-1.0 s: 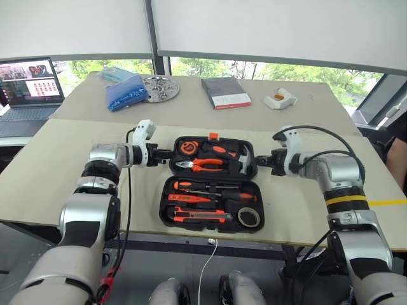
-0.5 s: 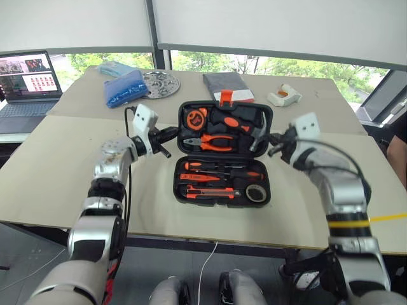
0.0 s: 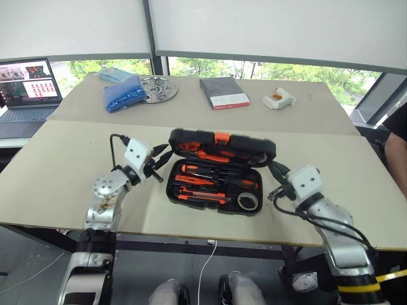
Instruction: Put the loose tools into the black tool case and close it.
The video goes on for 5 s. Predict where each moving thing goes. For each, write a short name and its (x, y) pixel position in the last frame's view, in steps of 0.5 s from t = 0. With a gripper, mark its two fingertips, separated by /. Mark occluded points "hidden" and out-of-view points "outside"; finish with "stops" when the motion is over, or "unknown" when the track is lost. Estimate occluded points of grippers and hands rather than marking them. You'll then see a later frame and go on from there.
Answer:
black tool case with orange latch: (219, 171) (228, 186) (228, 187) (231, 182) (231, 182) (233, 182) (234, 182) (230, 180) (229, 178) (226, 176) (226, 175)
left gripper: (169, 145)/(173, 151) (146, 137)/(153, 144) (196, 150)/(196, 152) (189, 177)/(188, 179) (214, 180)/(214, 182) (215, 179)/(214, 181) (219, 175)/(218, 178) (222, 172)/(221, 174) (225, 170)/(224, 173) (222, 168)/(221, 171) (223, 168)/(221, 170)
right gripper: (269, 159)/(267, 163) (265, 221)/(264, 224) (247, 226)/(247, 228) (270, 184)/(269, 186) (261, 201)/(260, 203) (253, 202)/(253, 204) (259, 208)/(259, 210) (260, 192)/(259, 194) (252, 184)/(252, 186) stops

